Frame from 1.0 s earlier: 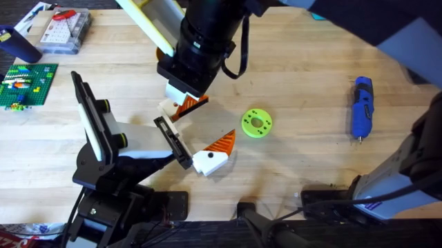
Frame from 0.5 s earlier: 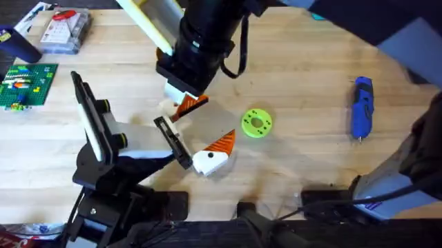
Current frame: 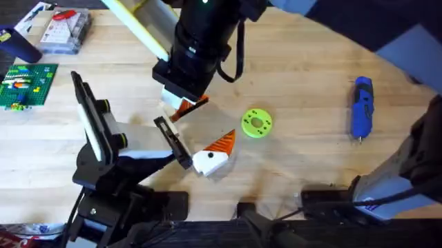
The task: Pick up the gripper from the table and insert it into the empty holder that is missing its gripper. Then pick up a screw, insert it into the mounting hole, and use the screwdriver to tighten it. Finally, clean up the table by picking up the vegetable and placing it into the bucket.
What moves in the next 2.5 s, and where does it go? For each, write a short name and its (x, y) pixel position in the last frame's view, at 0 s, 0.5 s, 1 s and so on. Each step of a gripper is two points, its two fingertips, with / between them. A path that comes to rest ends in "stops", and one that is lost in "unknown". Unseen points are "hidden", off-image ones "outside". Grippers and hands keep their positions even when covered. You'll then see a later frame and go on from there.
right gripper: (176, 99)/(179, 93) (176, 100)/(179, 94) (175, 102)/(178, 96) (174, 103)/(177, 97) (173, 104)/(177, 97) (171, 108)/(180, 94)

